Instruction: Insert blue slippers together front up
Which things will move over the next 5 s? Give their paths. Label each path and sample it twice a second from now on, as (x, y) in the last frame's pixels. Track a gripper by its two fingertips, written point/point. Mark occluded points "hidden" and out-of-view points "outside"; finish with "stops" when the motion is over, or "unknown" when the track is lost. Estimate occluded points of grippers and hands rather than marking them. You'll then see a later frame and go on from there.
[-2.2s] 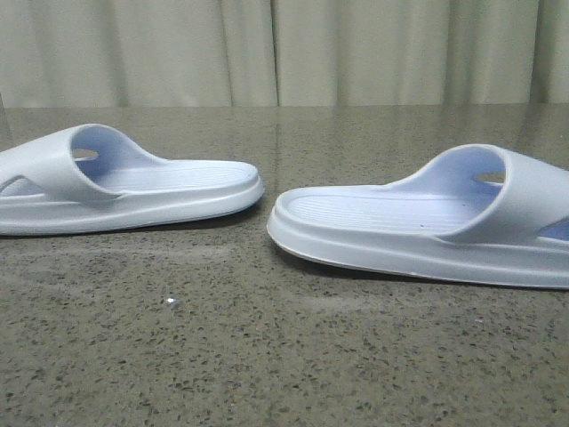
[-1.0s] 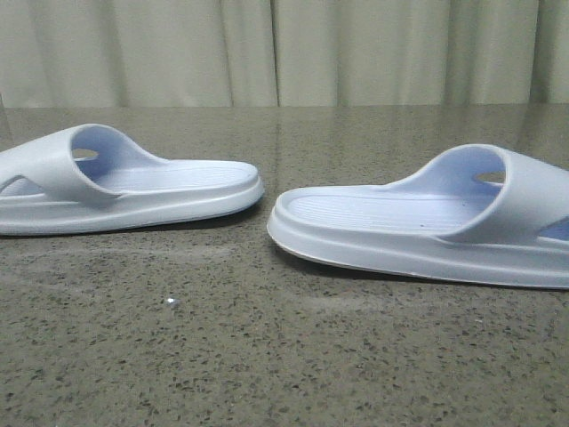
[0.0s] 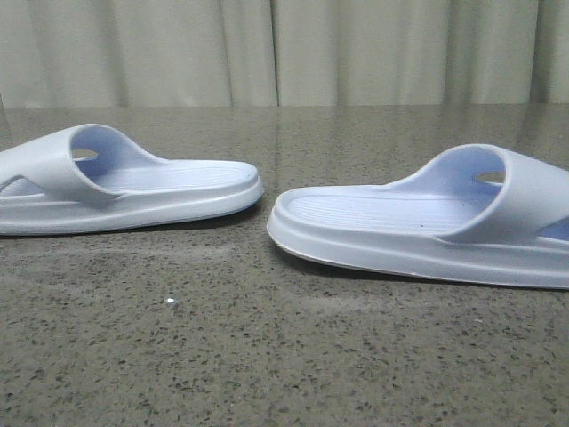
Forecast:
pale blue slipper: (112, 187) (112, 187) (112, 187) (112, 187) (112, 187) (112, 187) (112, 187) (112, 187) (113, 186) (117, 182) (122, 178)

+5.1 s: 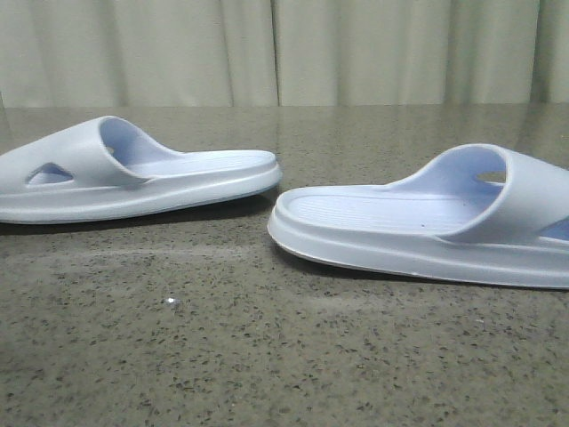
pale blue slipper: (123, 177) (136, 100) (149, 23) (150, 24) (150, 41) (150, 43) (150, 44) (150, 45) (150, 46) (152, 45) (162, 40)
pale blue slipper: (441, 224) (441, 224) (441, 224) (441, 224) (441, 224) (441, 224) (441, 224) (441, 224) (440, 218) (436, 193) (417, 105)

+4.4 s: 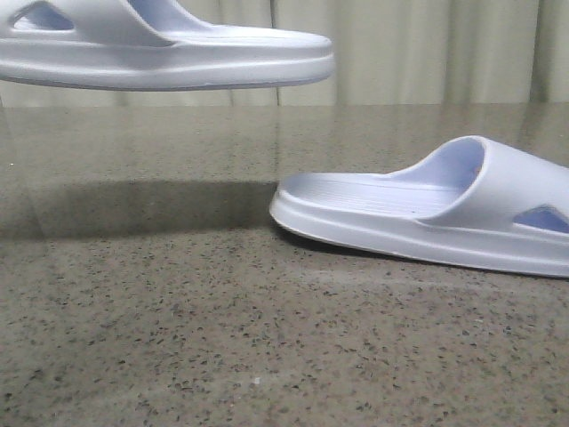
pale blue slipper: (150, 46) (160, 41) (170, 36) (180, 36) (181, 46) (167, 54) (154, 68) (160, 69) (174, 60) (199, 67) (192, 149)
pale blue slipper: (439, 211) (421, 123) (403, 35) (364, 0) (335, 0) (305, 2) (283, 12) (301, 14) (333, 7) hidden (357, 105)

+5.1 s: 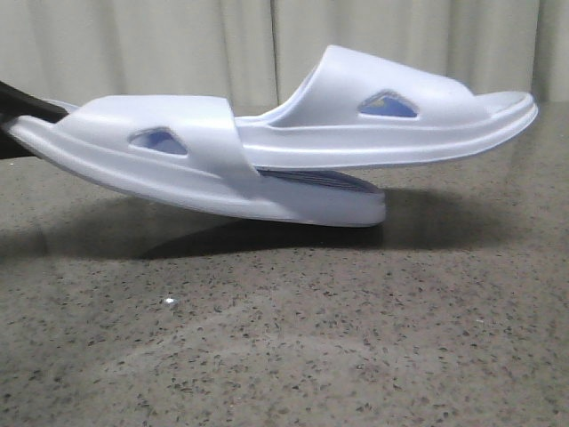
pale blue slipper: (189, 164) (189, 196) stops
pale blue slipper: (345, 123) (327, 144) stops
left gripper: (66, 115)/(43, 151) (68, 125)/(12, 207) (37, 31)/(0, 111) outside outside outside outside outside outside outside outside

